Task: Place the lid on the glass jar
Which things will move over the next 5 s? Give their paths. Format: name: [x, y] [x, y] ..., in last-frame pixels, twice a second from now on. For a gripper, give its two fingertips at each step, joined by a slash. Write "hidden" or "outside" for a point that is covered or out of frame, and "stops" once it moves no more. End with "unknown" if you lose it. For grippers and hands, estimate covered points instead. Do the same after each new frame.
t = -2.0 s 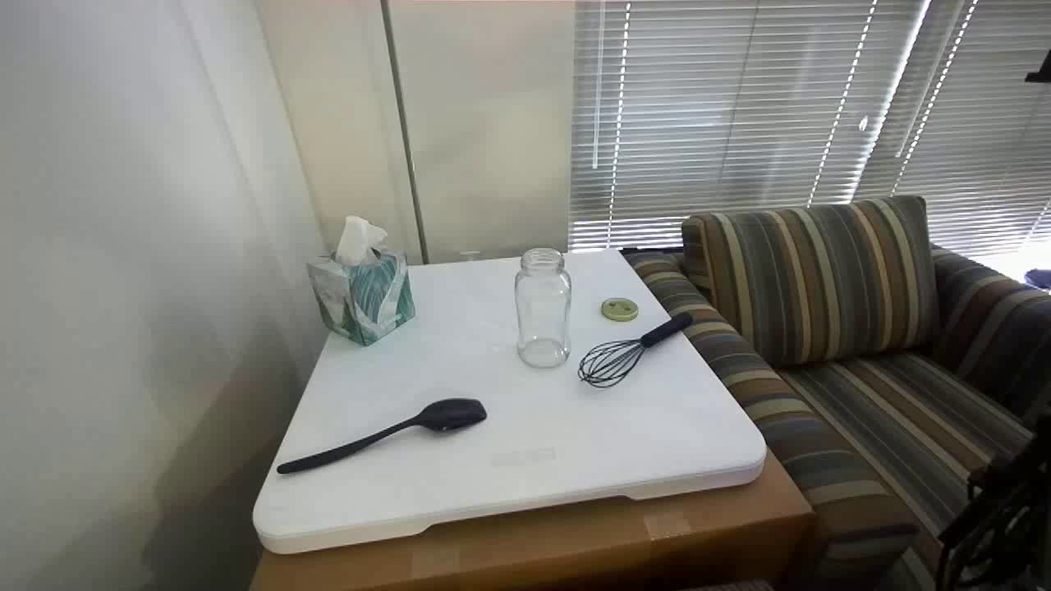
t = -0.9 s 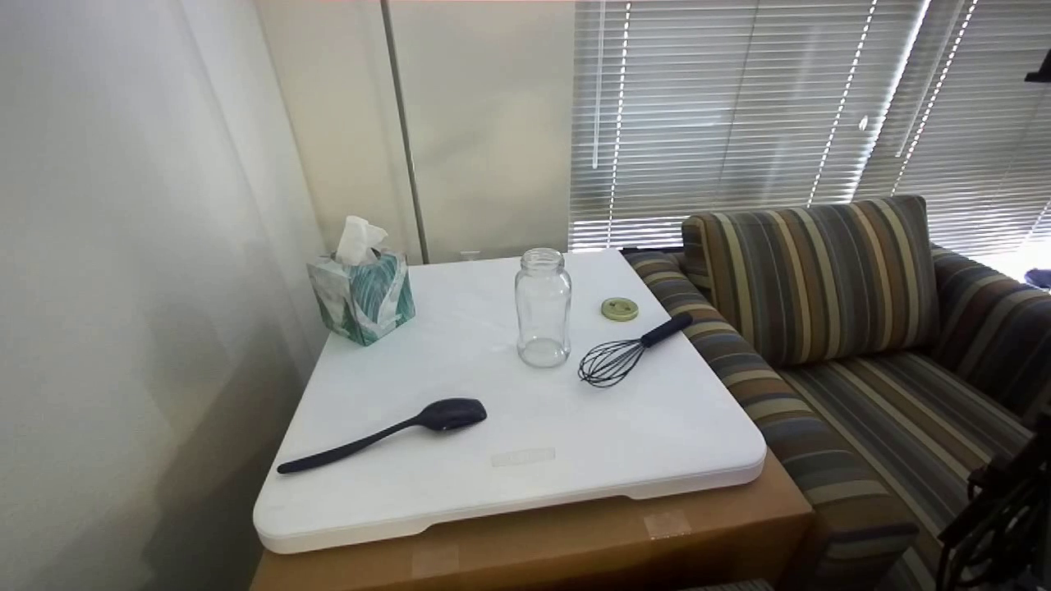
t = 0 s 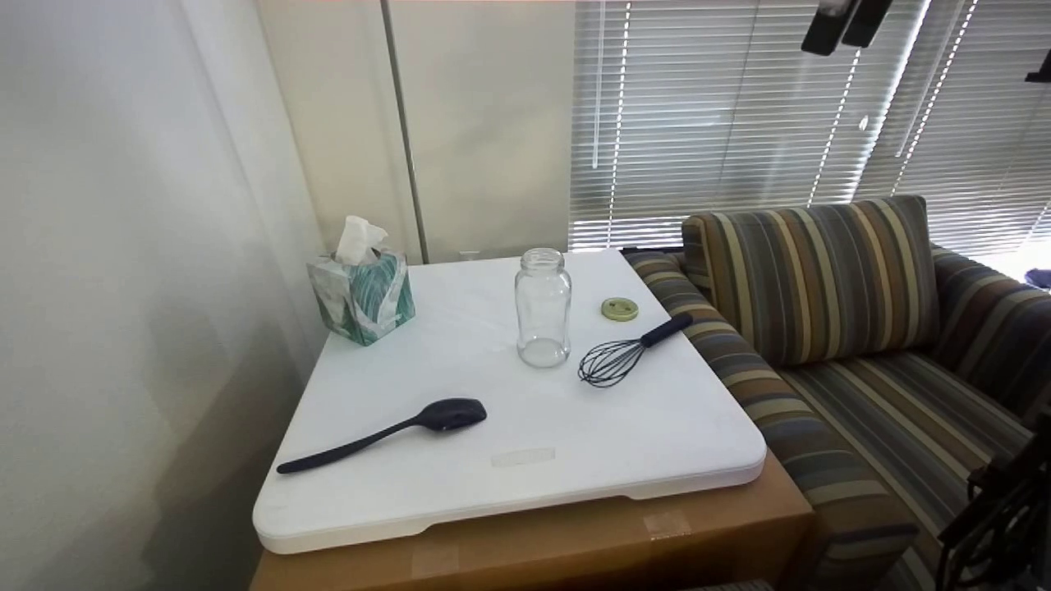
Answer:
gripper: [848, 39]/[814, 47] [839, 36]/[815, 47] [778, 88]/[768, 102] [737, 146]/[719, 162] [727, 150]/[707, 166] [710, 197]/[689, 215] [688, 214]/[662, 230] [670, 246]/[643, 261] [664, 251]/[638, 268] [658, 281]/[633, 300] [642, 296]/[616, 314]

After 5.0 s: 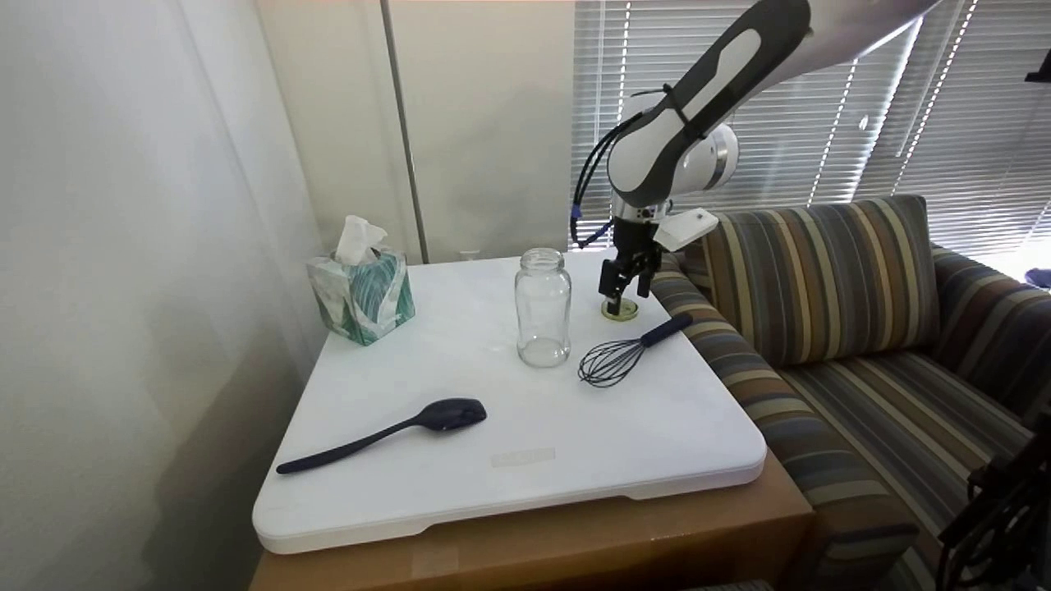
gold jar lid: [619, 309] [620, 309] [621, 309] [622, 310] [621, 312] [621, 312] [611, 286] [588, 229] [560, 186] [550, 191] [550, 217]
gripper: [642, 296]/[616, 314] [628, 299]/[602, 316] [625, 299]/[606, 312] [632, 305]/[606, 323] [634, 307]/[609, 324] [634, 307]/[614, 322] [621, 279]/[604, 297] [600, 220]/[584, 240] [571, 175]/[557, 196] [557, 177]/[550, 196] [560, 215]/[558, 235]

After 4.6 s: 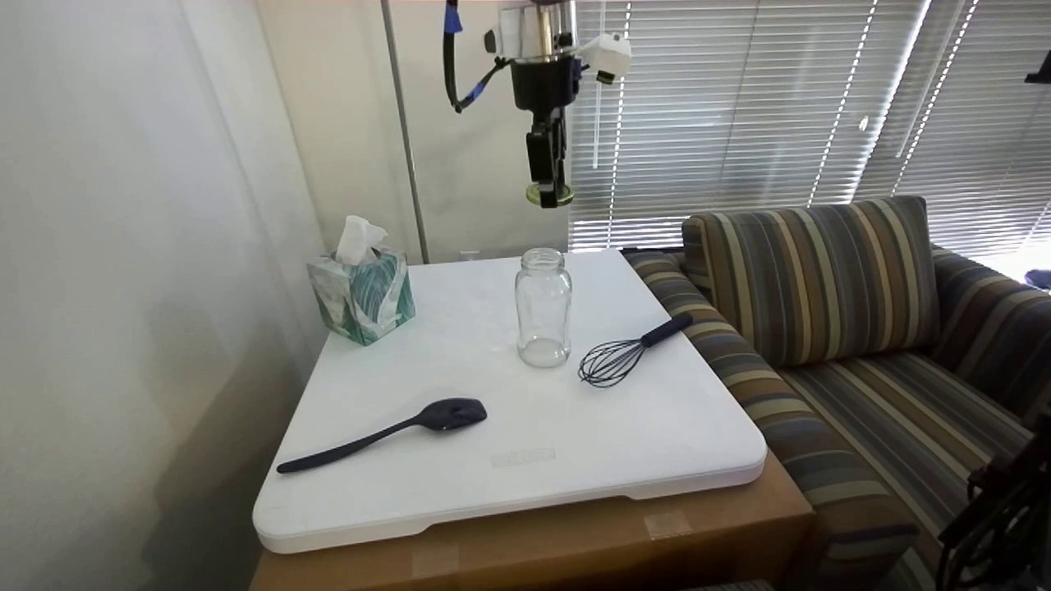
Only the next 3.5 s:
gold jar lid: [549, 194] [551, 222] [550, 244] [546, 254] stops
gripper: [556, 186]/[550, 205] [559, 220]/[558, 239] [558, 238]/[558, 256] [551, 248]/[551, 267] [545, 246]/[544, 266] [546, 249]/[547, 269] [552, 250]/[555, 277] [558, 222]/[561, 247]

